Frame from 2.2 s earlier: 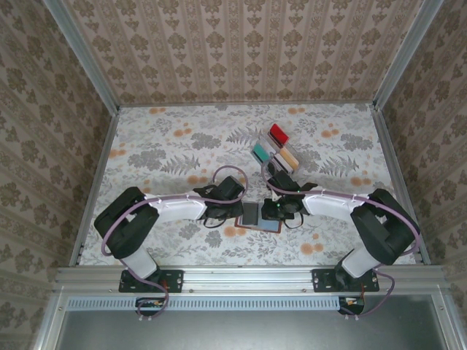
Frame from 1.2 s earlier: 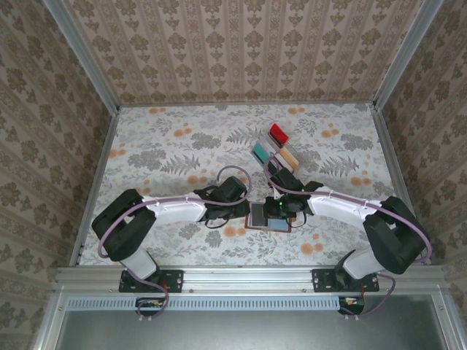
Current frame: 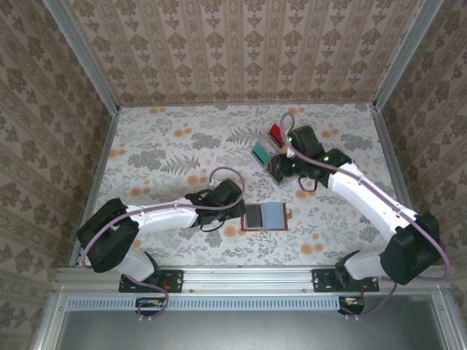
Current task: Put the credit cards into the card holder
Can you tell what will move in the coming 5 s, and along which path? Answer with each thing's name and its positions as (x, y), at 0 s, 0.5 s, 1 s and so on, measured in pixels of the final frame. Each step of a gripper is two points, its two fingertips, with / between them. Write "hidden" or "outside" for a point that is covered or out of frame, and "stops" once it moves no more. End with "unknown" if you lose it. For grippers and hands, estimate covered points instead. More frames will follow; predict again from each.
orange credit card: hidden (289, 157) (289, 157) (290, 157) (292, 156) (293, 156) (294, 155) (295, 154) (297, 153) (275, 160) (261, 163)
robot's left gripper: (231, 209)/(241, 207) (233, 197)/(246, 193) (238, 194)/(252, 190) (238, 194)/(252, 190) (238, 194)/(252, 190) (238, 195)/(251, 191) (238, 195)/(252, 191) (238, 196)/(252, 192) (238, 195)/(251, 191) (236, 177)/(248, 170) (243, 167)/(252, 159)
robot's right gripper: (275, 166)/(286, 165) (287, 162)/(300, 159) (289, 157)/(300, 153) (290, 158)/(301, 153) (291, 156)/(301, 152) (294, 154)/(298, 152) (296, 152)/(298, 152) (297, 149)/(297, 149) (295, 147)/(295, 147) (280, 156)/(280, 156) (265, 162)/(265, 162)

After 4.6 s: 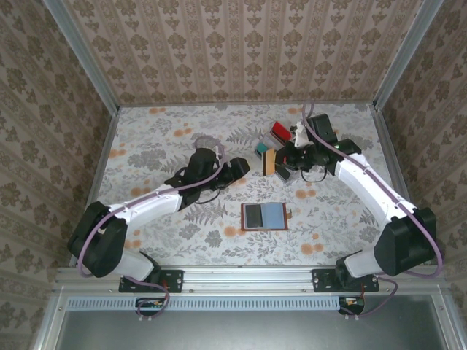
orange credit card: (269, 162) (259, 164) (255, 165) (256, 167) (259, 169) (262, 172) (264, 170) (264, 167) (262, 168) (263, 174) (262, 174)
robot's left gripper: (236, 175)/(249, 167) (246, 166)/(253, 158) (252, 160)/(252, 160) (253, 164)/(253, 164) (258, 170)/(258, 170) (261, 170)/(260, 170) (257, 174)/(257, 169) (249, 179)/(251, 168) (240, 171)/(246, 162) (230, 168)/(239, 163) (237, 168)/(245, 165)
robot's right gripper: (275, 161)/(275, 161) (265, 163)/(265, 163) (263, 166)/(264, 167) (259, 163)/(262, 170) (261, 166)/(264, 172) (265, 169)/(267, 173) (267, 167)/(267, 168) (265, 163)/(265, 164) (261, 164)/(261, 164) (265, 170)/(265, 170) (263, 179)/(263, 179)

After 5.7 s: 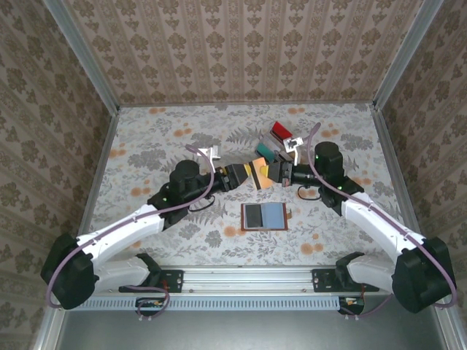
orange credit card: (260, 174) (258, 170) (256, 166) (249, 173) (251, 188) (259, 205) (261, 213) (260, 212) (263, 213) stops
robot's left gripper: (241, 170)/(249, 169) (249, 169)/(252, 169) (249, 168)/(251, 167) (246, 168)/(246, 168) (242, 189)/(242, 189) (257, 204)/(257, 204) (256, 213)/(256, 213) (254, 210)/(254, 210) (254, 213)/(254, 213) (260, 213)/(260, 213) (262, 214)/(265, 212)
robot's right gripper: (261, 170)/(261, 169) (259, 164)/(259, 164) (258, 162)/(258, 163) (260, 167)/(266, 172) (274, 199)/(278, 200) (282, 214)/(284, 214) stops

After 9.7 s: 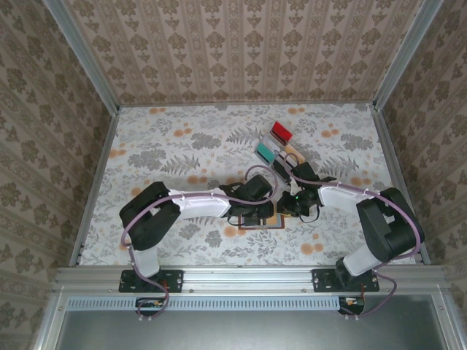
robot's left gripper: (263, 212)/(269, 212) (260, 210)/(267, 210) (249, 202)/(258, 201) (242, 198)/(253, 196) (239, 197)/(250, 195) (239, 197)/(250, 194) (234, 196)/(245, 193) (230, 198)/(242, 195) stops
robot's right gripper: (278, 212)/(282, 213) (278, 211)/(283, 213) (282, 189)/(290, 191) (289, 164)/(299, 164) (293, 142)/(310, 145) (287, 150)/(300, 154) (286, 149)/(297, 148) (279, 162)/(287, 159) (279, 164)/(287, 160) (281, 163)/(288, 157) (283, 161)/(289, 157)

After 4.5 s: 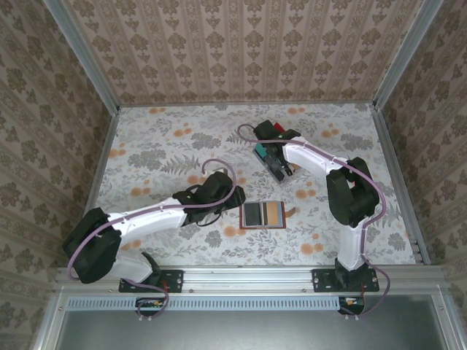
white credit card: (284, 163) (285, 164) (285, 164) (286, 163) (286, 162) (286, 162) (282, 161) (268, 163) (257, 164) stops
robot's left gripper: (229, 198)/(241, 194) (229, 198)/(240, 194) (228, 198)/(240, 194) (228, 198)/(240, 194) (228, 198)/(240, 195) (228, 198)/(240, 195) (228, 196)/(240, 192) (233, 177)/(245, 170) (246, 170)/(252, 165) (251, 162)/(251, 162) (250, 164)/(250, 164)
robot's right gripper: (281, 163)/(288, 157) (283, 161)/(289, 157) (285, 160)/(290, 156) (287, 158)/(289, 157) (288, 156)/(288, 156) (288, 156)/(288, 156) (287, 154)/(287, 154) (275, 160)/(276, 160) (265, 161)/(265, 161) (265, 161)/(267, 162) (264, 160)/(267, 164)

